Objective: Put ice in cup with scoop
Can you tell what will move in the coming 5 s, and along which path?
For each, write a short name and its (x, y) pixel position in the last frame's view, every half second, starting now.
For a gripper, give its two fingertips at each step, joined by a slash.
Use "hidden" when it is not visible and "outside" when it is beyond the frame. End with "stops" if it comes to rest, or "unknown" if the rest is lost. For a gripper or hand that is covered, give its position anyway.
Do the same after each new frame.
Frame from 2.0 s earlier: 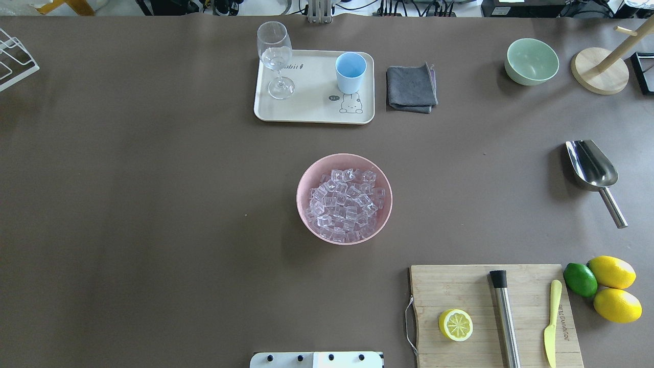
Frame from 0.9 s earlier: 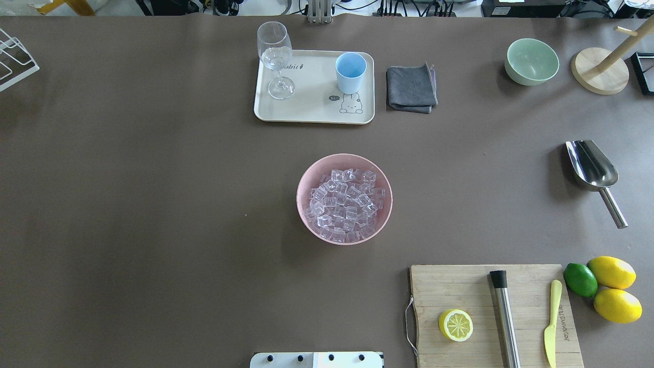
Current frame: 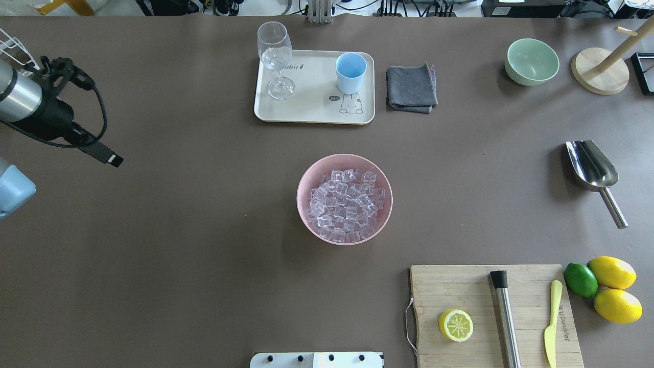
metal scoop: (596, 176) (596, 176) (596, 176) (594, 176) (592, 176) (591, 176) (595, 160) (584, 133) (545, 118) (501, 139) (477, 151)
robot's left gripper: (97, 145)/(119, 162) (181, 179)/(198, 206) (249, 200)/(263, 234) (271, 191)/(286, 225) (279, 179)/(293, 212) (289, 171)/(297, 206) (292, 173)/(299, 208) (296, 174)/(302, 209) (297, 182)/(301, 217) stops
robot's right gripper: outside (647, 169)/outside (620, 202)/outside (600, 210)/(636, 207) (590, 214)/(622, 210) (594, 215)/(610, 212) (603, 210)/(611, 209) (601, 176)/(609, 172) (580, 152)/(586, 145) (543, 160)/(546, 151) (541, 185)/(541, 174)

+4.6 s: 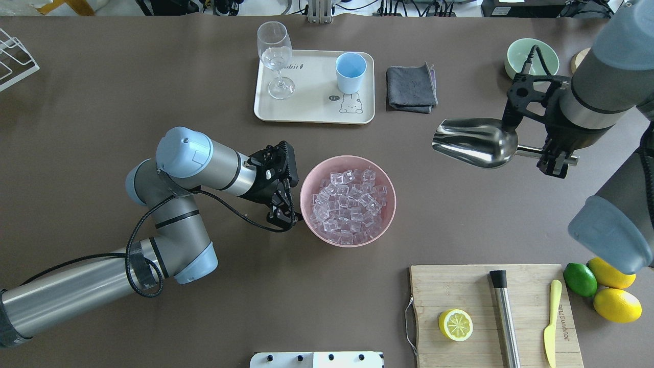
metal scoop: (491, 145) (474, 153) (457, 161) (440, 169) (425, 184) (411, 188) (405, 184) (389, 187) (378, 192) stops
pink bowl of ice: (348, 201) (348, 201) (348, 201) (348, 201) (348, 201) (348, 201) (348, 201) (348, 199) hidden (360, 193) (358, 194)
robot's right gripper: (541, 166)/(543, 157) (537, 183)/(536, 172) (505, 160)/(504, 150) (484, 163)/(482, 153) (472, 181)/(470, 171) (465, 183)/(464, 173) (462, 178)/(460, 168) (444, 182)/(442, 172) (430, 186)/(430, 176) (434, 191)/(434, 182) (434, 191)/(435, 182)

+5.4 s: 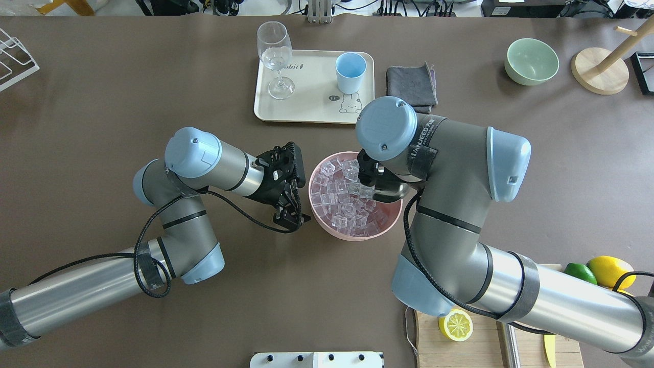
metal scoop: (382, 186) (378, 182) (373, 174) (377, 166) (386, 148) (410, 113) (435, 92) (421, 70) (402, 58) (394, 55) (392, 55)
robot's left gripper: (303, 184)/(308, 219) (303, 185)/(307, 219) (303, 186)/(307, 220) (303, 187)/(308, 222) (303, 188)/(307, 222) (296, 184)/(302, 218) (287, 185)/(293, 220) (287, 185)/(293, 221) (286, 184)/(292, 219) (285, 181)/(290, 216) (284, 179)/(290, 214)
robot's right gripper: (438, 192)/(439, 183) (430, 193)/(432, 183) (423, 192)/(425, 183) (429, 196)/(431, 186) (435, 176)/(438, 165) (456, 154)/(460, 145) (475, 132)/(480, 124) (457, 102)/(463, 95) (436, 84)/(442, 79) (430, 78)/(435, 73) (430, 75)/(435, 69)

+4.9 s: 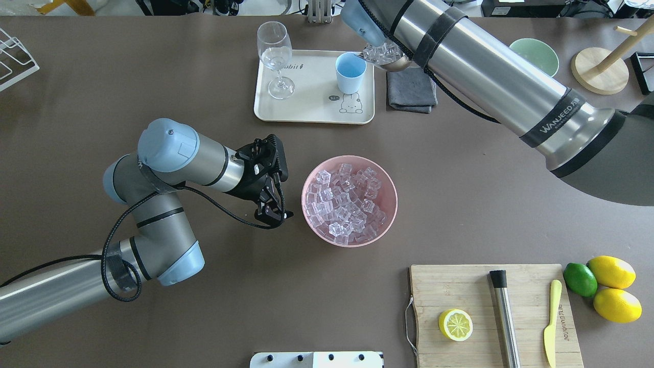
metal scoop: (392, 54) (391, 56) (394, 56) (428, 37) (487, 20) (566, 34) (591, 97) (579, 132) (564, 157) (563, 168) (563, 171)
robot's left gripper: (284, 180)/(290, 214) (282, 179)/(288, 214) (281, 180)/(287, 215) (271, 181)/(278, 217) (245, 159)/(255, 193) (194, 138)/(209, 169) (107, 117)/(129, 143) outside/(22, 131) outside outside outside
robot's right gripper: (429, 75)/(434, 70) (434, 74)/(440, 68) (436, 72)/(441, 66) (469, 53)/(474, 46) (546, 40)/(553, 33) (584, 88)/(595, 84) (594, 148)/(604, 148) (580, 175)/(589, 176) (566, 194)/(574, 195) (567, 204)/(575, 205) (562, 207)/(577, 209)

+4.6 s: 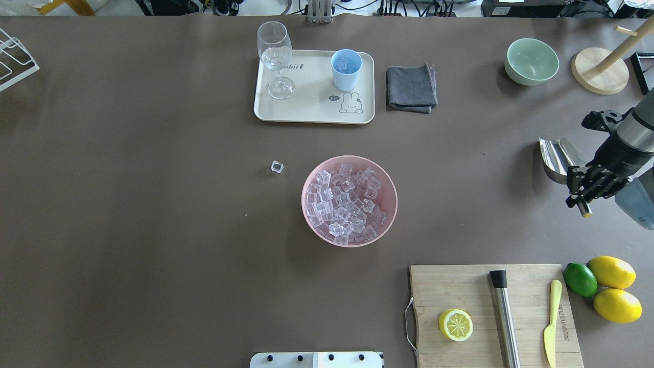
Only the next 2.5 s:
robot's right gripper: (566, 206)/(575, 207) (560, 206)/(578, 209) (562, 169)/(598, 173) (647, 116)/outside outside outside

